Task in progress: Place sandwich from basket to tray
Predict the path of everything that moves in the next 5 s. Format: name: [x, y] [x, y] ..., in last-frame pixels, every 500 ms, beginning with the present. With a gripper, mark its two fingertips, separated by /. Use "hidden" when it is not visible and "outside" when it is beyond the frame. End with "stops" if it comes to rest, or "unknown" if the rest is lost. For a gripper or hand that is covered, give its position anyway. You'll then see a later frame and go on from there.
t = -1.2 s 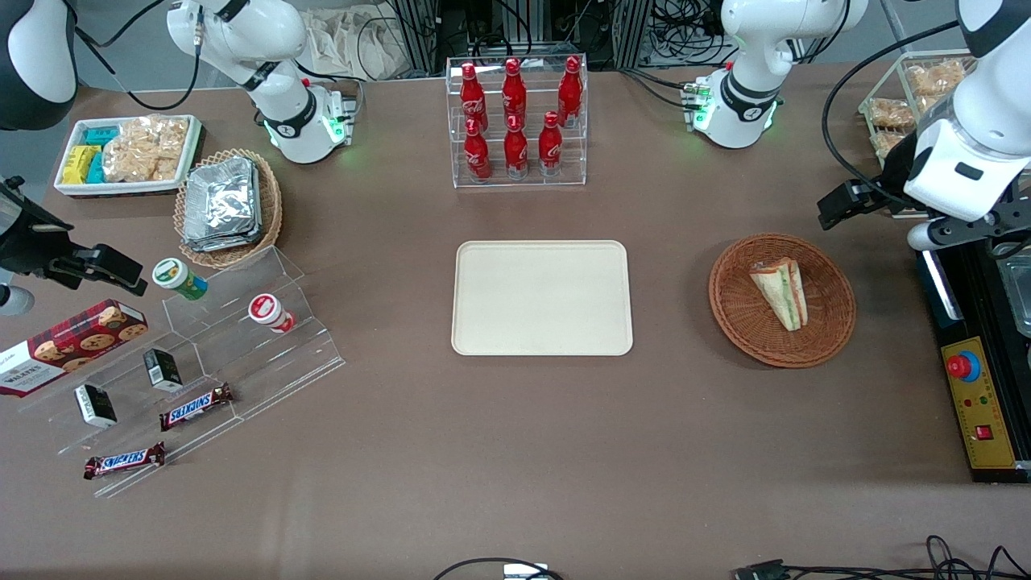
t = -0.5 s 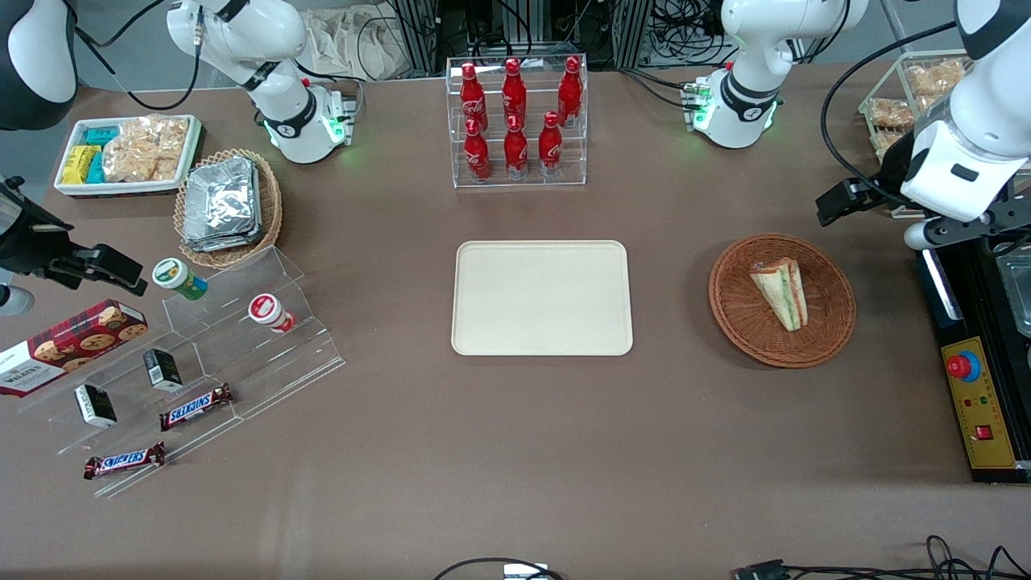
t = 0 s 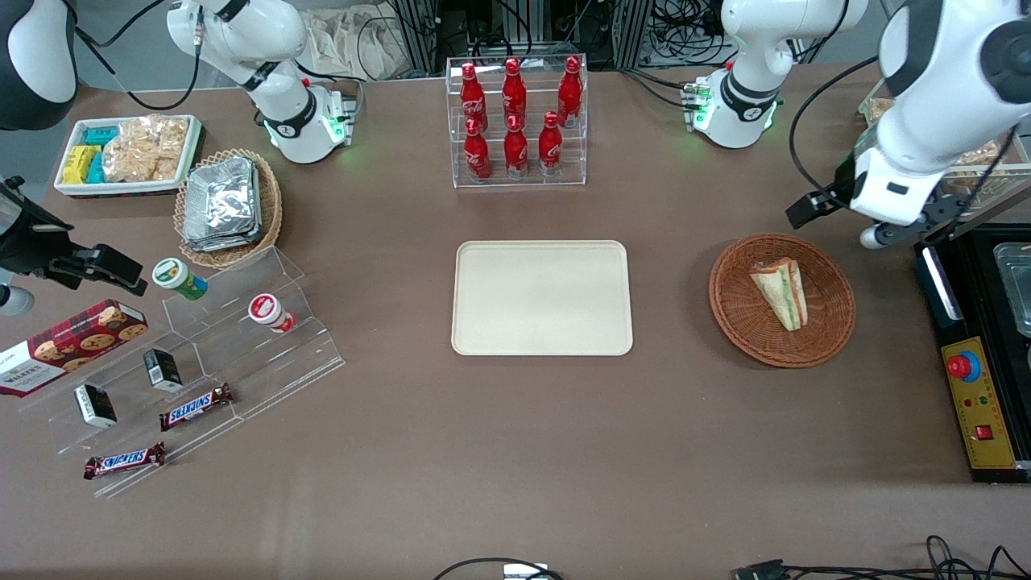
wrapped triangular sandwich: [781, 292] [781, 292] [781, 292] [783, 293] [784, 294] [800, 286] [845, 240] [868, 203] [749, 226] [649, 253] [610, 283]
gripper: [795, 224]/[846, 202] [792, 258]/[829, 231] [765, 280]/[798, 256] [759, 285]/[791, 262] [766, 282]/[788, 268] [780, 277]/[793, 269] [834, 221]/[845, 215] [865, 172]/[878, 167] [747, 194]/[761, 192] [620, 220]/[633, 216] [594, 249]/[605, 246]

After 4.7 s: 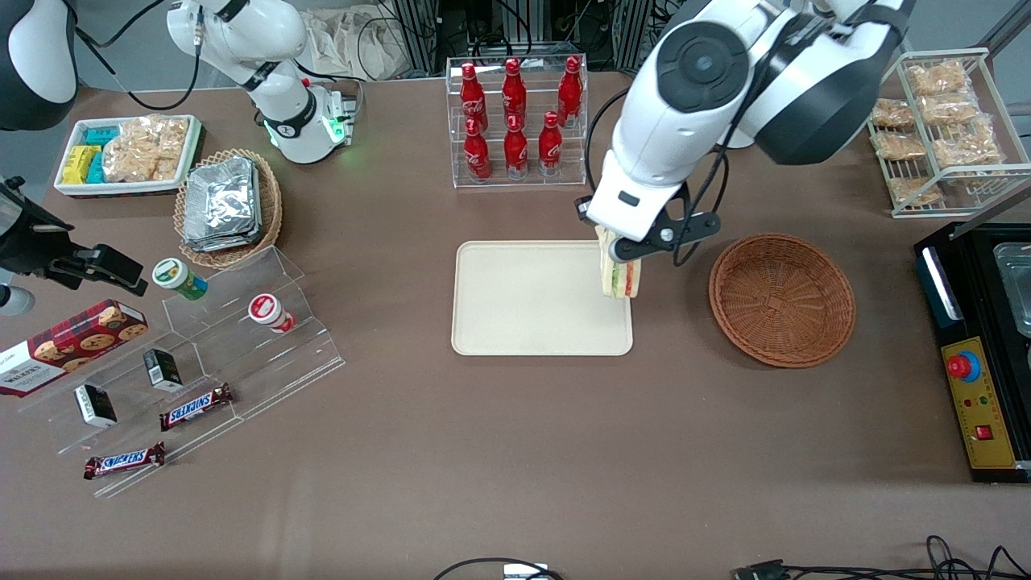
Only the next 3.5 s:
wrapped triangular sandwich: [620, 263] [604, 297] [603, 307] stops
gripper: [608, 223]/[620, 219] [589, 267]/[600, 264] [599, 283]/[608, 281] [599, 290]/[607, 289] [593, 292]/[611, 288] [596, 291]/[639, 273] [711, 260]/[769, 238] [889, 250]/[953, 235]

